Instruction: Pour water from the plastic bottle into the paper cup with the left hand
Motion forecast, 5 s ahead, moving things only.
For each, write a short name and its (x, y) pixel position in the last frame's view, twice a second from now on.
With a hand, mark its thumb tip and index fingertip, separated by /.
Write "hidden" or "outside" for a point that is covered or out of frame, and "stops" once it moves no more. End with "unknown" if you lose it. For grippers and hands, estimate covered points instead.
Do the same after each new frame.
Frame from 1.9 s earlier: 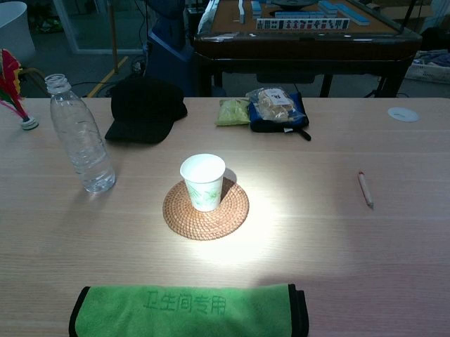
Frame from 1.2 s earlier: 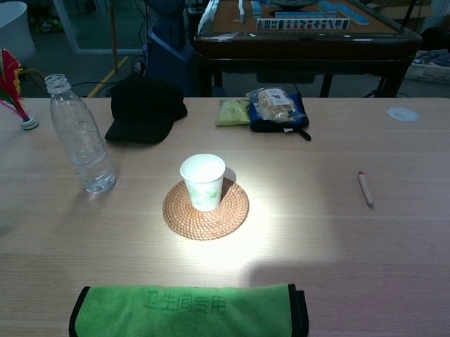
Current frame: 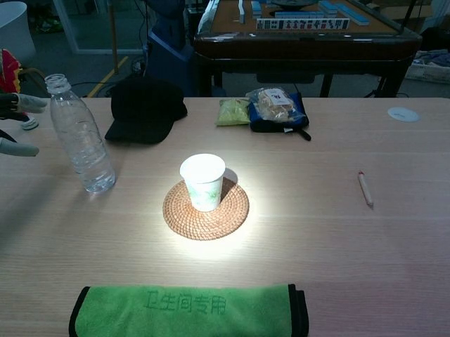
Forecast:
clear plastic bottle: (82, 137) (82, 137) (83, 137) (87, 137) (89, 137) (89, 137) (92, 138) (97, 132) (101, 128) (105, 132) (112, 141)
left robot hand: (37, 151)/(46, 103) (66, 143)/(67, 98) (86, 151)/(83, 108) (96, 154)/(91, 114) (103, 150)/(95, 115) (110, 147)/(96, 119) (111, 150)/(98, 124) (119, 143)/(104, 114) (124, 144)/(114, 110) (121, 157)/(127, 121) (122, 168)/(139, 130)

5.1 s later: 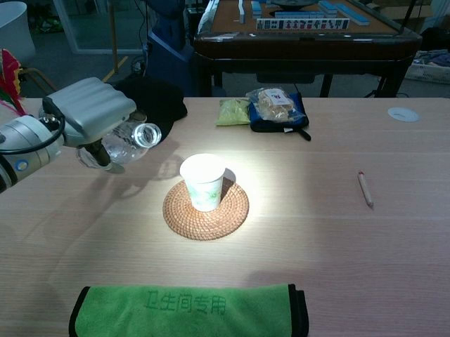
clear plastic bottle: (114, 143) (102, 140) (100, 137) (106, 139) (108, 139) (112, 139) (110, 138) (113, 137) (122, 139) (146, 148) (155, 141)
left robot hand: (123, 170)/(141, 132) (104, 166)/(126, 131) (99, 164)/(125, 130) (106, 166)/(135, 133) (108, 167)/(140, 137) (112, 165)/(146, 139) (111, 164)/(145, 138) (115, 163)/(149, 137) (124, 166)/(156, 137) (146, 177)/(174, 140) (164, 168)/(176, 126)

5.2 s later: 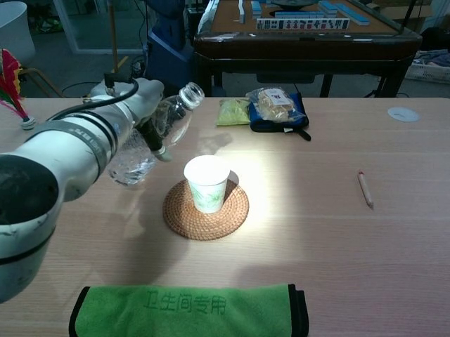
clear plastic bottle: (155, 135) (120, 110) (70, 104) (63, 125) (65, 141) (66, 145) (65, 147) (63, 148) stops
left robot hand: (169, 159)/(174, 117) (144, 126)/(132, 91) (98, 112)/(79, 83) (91, 135)/(73, 109) (91, 152)/(74, 127) (90, 160)/(74, 133) (86, 161)/(69, 130) (81, 156)/(62, 117) (72, 148)/(53, 96) (49, 147)/(30, 92) (21, 166)/(19, 104)

